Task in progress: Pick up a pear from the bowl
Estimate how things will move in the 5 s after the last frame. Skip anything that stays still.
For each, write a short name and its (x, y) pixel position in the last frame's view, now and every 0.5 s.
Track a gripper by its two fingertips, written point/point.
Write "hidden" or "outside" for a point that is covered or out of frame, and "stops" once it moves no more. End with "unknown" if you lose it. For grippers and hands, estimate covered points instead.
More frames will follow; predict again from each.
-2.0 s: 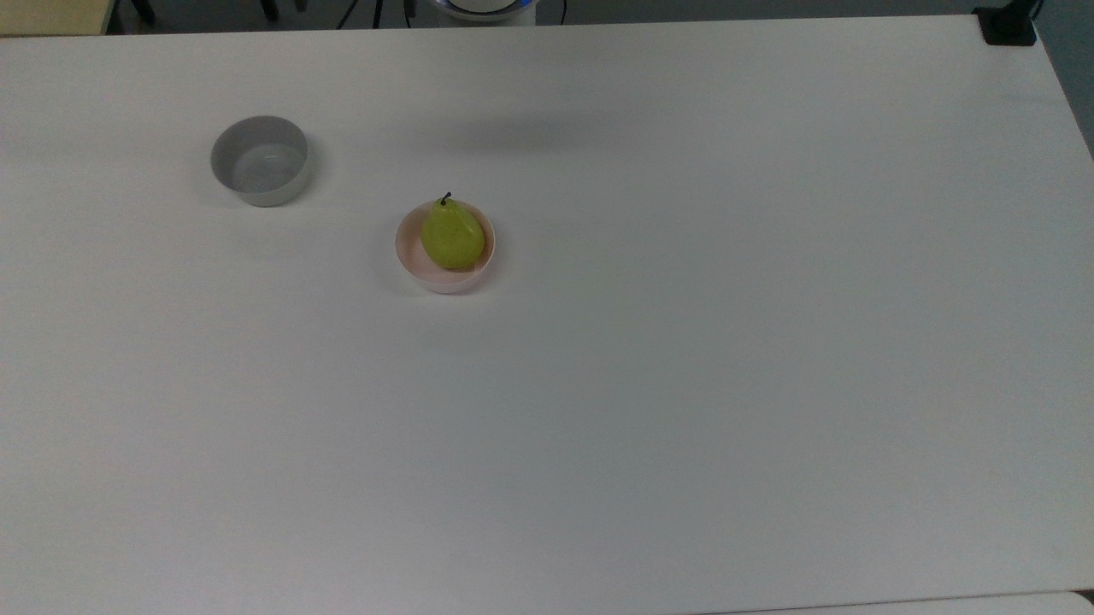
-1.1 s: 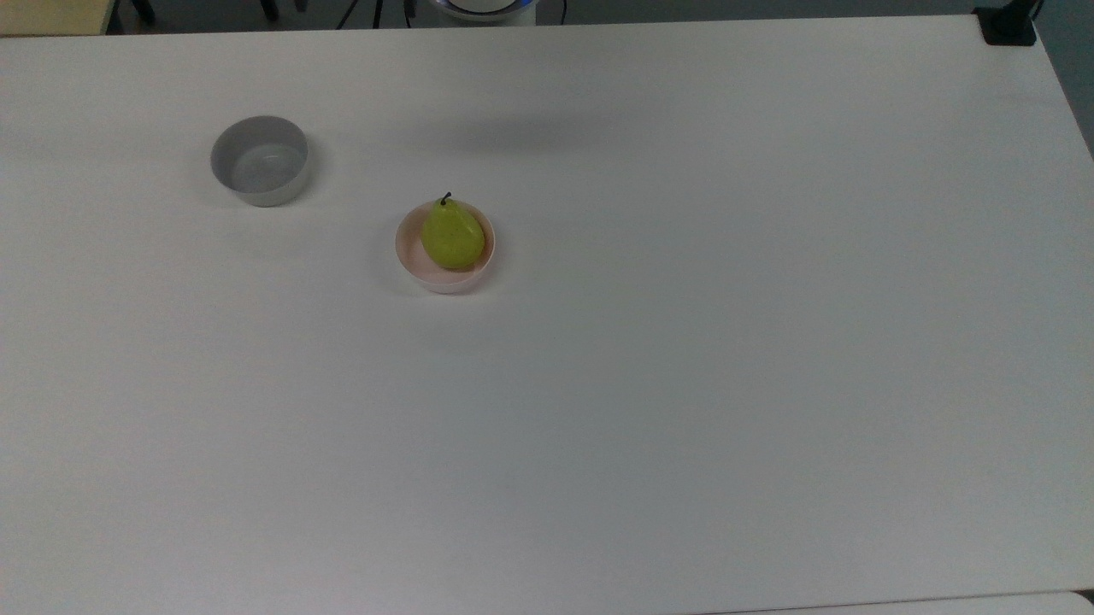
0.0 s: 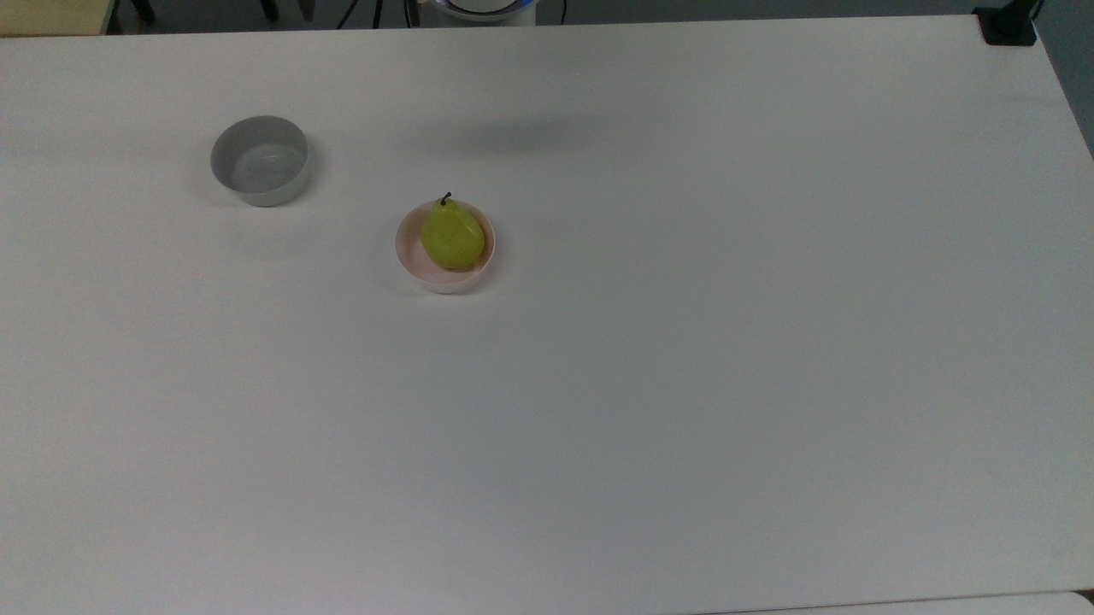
black two-finger gripper: (308, 19)/(415, 26) (319, 42)/(425, 47) (338, 90)/(442, 94) (371, 144)/(470, 140) (388, 172)/(478, 162) (405, 200)/(482, 189) (420, 225)/(487, 215) (426, 234)/(485, 224) (427, 239)/(482, 230) stops

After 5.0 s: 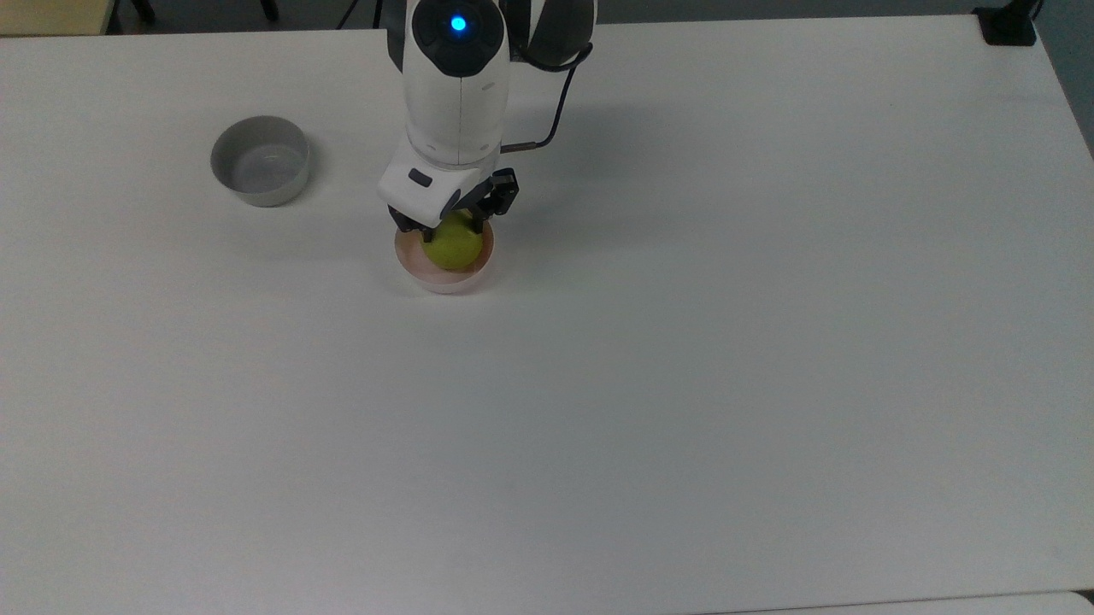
green pear: (453, 236) (452, 235) (449, 230) (440, 207) (369, 198) (323, 191) (320, 191) (318, 195) (298, 219) (291, 252) (290, 275)
black two-finger gripper: (429, 241)/(477, 232) (428, 240)/(477, 232) (424, 235)/(475, 226) (413, 210)/(469, 203) (338, 199)/(398, 198) (290, 193)/(352, 191) (287, 193)/(349, 191) (286, 197)/(347, 195) (265, 220)/(327, 219) (259, 254)/(319, 252) (257, 275)/(317, 273)

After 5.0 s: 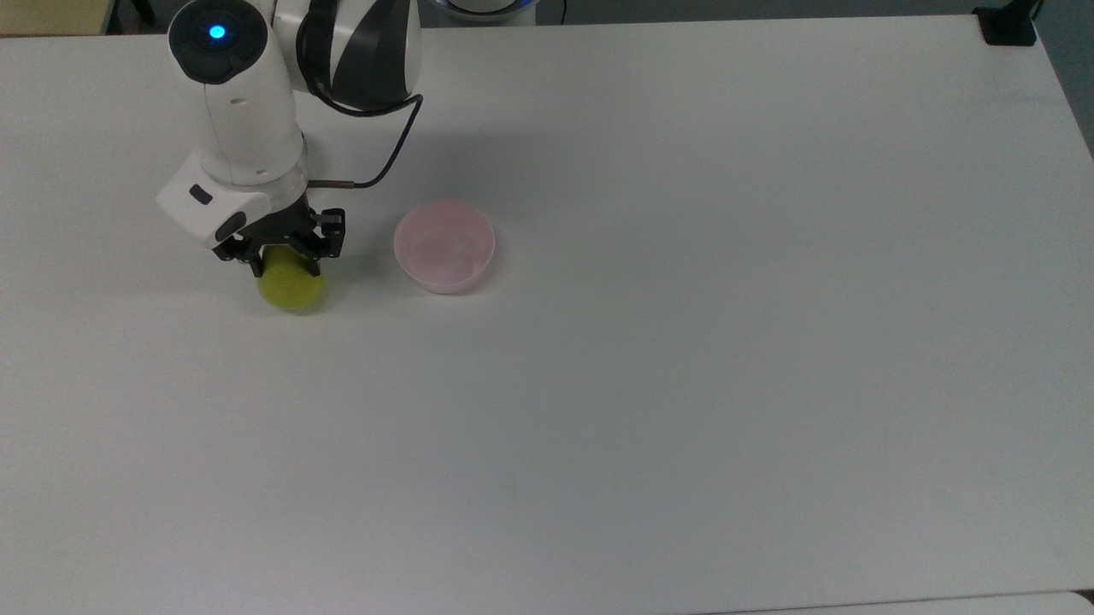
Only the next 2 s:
black two-finger gripper: (258, 275)/(316, 273) (246, 275)/(322, 273) (228, 264)/(321, 267) (318, 173)/(418, 179) (386, 92)/(489, 97)

